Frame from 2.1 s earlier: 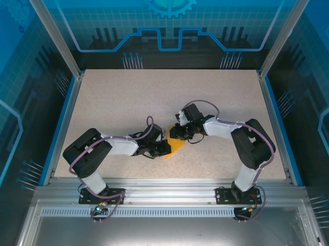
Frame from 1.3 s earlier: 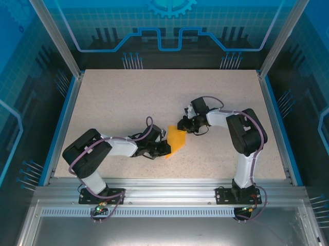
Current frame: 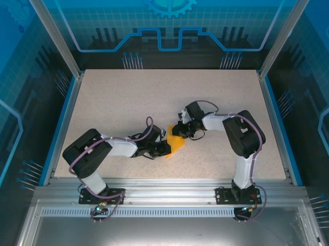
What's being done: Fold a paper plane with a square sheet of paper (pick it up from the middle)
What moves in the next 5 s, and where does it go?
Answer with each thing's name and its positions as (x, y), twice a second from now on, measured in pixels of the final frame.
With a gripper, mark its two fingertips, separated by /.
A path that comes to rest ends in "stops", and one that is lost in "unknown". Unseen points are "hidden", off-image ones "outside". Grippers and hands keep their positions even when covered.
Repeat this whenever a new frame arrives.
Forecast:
robot's left gripper: (170, 152)/(170, 152) (169, 156)/(170, 156) (164, 165)/(165, 164) (164, 150)/(166, 149) (170, 145)/(171, 145) stops
robot's right gripper: (172, 135)/(174, 136) (172, 135)/(174, 136) (172, 136)/(174, 136) (174, 128)/(177, 128) (184, 141)/(189, 142) (182, 142)/(188, 144) (180, 144)/(186, 146) (178, 142)/(184, 144) (180, 140)/(187, 142) (180, 140)/(186, 142) (175, 141)/(181, 144)

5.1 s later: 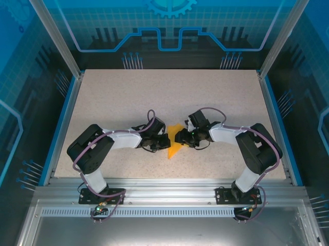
robot's right gripper: (176, 141)/(182, 144) (180, 141)/(186, 143) (177, 140)/(183, 142) (180, 139)/(187, 141) (180, 139)/(186, 142) (174, 139)/(180, 141) (176, 138)/(182, 141) (179, 139)/(182, 140) (182, 139)/(183, 140) (183, 140)/(183, 140) (186, 138)/(189, 139)

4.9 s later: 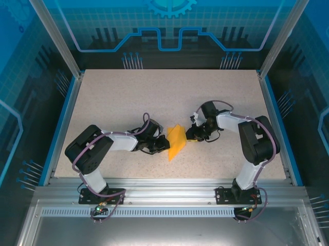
orange folded paper: (176, 140) (176, 140) (176, 140) (175, 140) (175, 139) (176, 137) (180, 137) (188, 142) (175, 153) (173, 152) (171, 152)
robot's left gripper: (168, 148)/(169, 148) (168, 148)/(169, 148) (168, 148)/(169, 148) (168, 148)/(169, 148) (168, 148)/(169, 148) (166, 149)/(168, 148) (159, 144)/(161, 143) (139, 145)/(143, 143) (132, 149)/(138, 145) (140, 152)/(146, 148) (149, 159)/(156, 156)
robot's right gripper: (186, 139)/(188, 140) (185, 143)/(190, 145) (180, 142)/(185, 144) (174, 143)/(178, 145) (172, 143)/(175, 144) (172, 141)/(173, 141) (180, 132)/(181, 132) (187, 140)/(188, 139) (165, 156)/(174, 151) (177, 148)/(182, 147) (180, 157)/(189, 156)

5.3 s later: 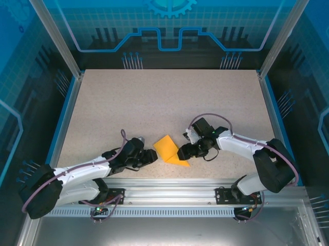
robot's left gripper: (149, 160)/(156, 157) (150, 158)/(156, 155) (150, 158)/(157, 155) (149, 153)/(157, 149) (150, 152)/(158, 148) (151, 154)/(158, 150) stops
robot's right gripper: (179, 158)/(190, 156) (179, 155)/(189, 153) (178, 159)/(186, 158) (178, 160)/(184, 158) (178, 160)/(185, 159) (179, 159)/(187, 158) (178, 160)/(187, 158) (178, 160)/(185, 158) (178, 159)/(180, 158) (177, 152)/(177, 152) (175, 152)/(178, 153)

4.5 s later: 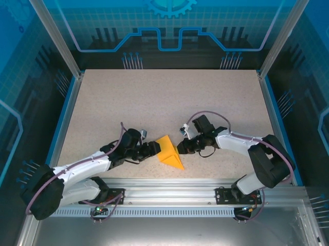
orange folded paper: (168, 153) (168, 153) (168, 153) (167, 153) (169, 145) (171, 136) (172, 139) (172, 141) stops
robot's left gripper: (152, 153)/(160, 149) (152, 154)/(161, 150) (152, 154)/(161, 150) (152, 154)/(161, 149) (152, 153)/(161, 149) (154, 151)/(163, 147) (155, 152)/(164, 147) (156, 152)/(164, 147) (156, 151)/(165, 147) (159, 150)/(167, 145) (165, 147)/(173, 142)
robot's right gripper: (177, 152)/(177, 152) (175, 152)/(179, 153) (173, 159)/(182, 157) (174, 160)/(176, 159) (177, 148)/(178, 148) (178, 141)/(179, 141) (180, 146)/(185, 149) (180, 146)/(181, 146) (178, 146)/(179, 146) (182, 146)/(183, 146) (183, 145)/(184, 145)

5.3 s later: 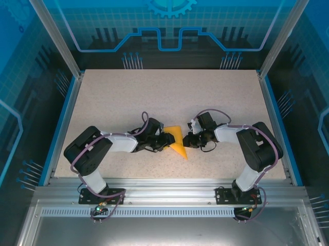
orange folded paper: (175, 140) (176, 139) (177, 138) (177, 137) (178, 137) (178, 137) (179, 138) (182, 139) stops
robot's left gripper: (170, 145)/(175, 142) (174, 142)/(174, 142) (175, 140)/(175, 140) (175, 141)/(175, 141) (175, 141)/(175, 140) (175, 141)/(175, 140) (169, 142)/(178, 137) (170, 137)/(177, 134) (179, 139)/(185, 136) (183, 138)/(189, 135) (185, 138)/(190, 135)
robot's right gripper: (183, 145)/(184, 145) (184, 144)/(187, 145) (183, 150)/(189, 148) (178, 152)/(184, 146) (178, 151)/(182, 147) (180, 149)/(181, 148) (182, 149)/(182, 149) (186, 147)/(186, 147) stops

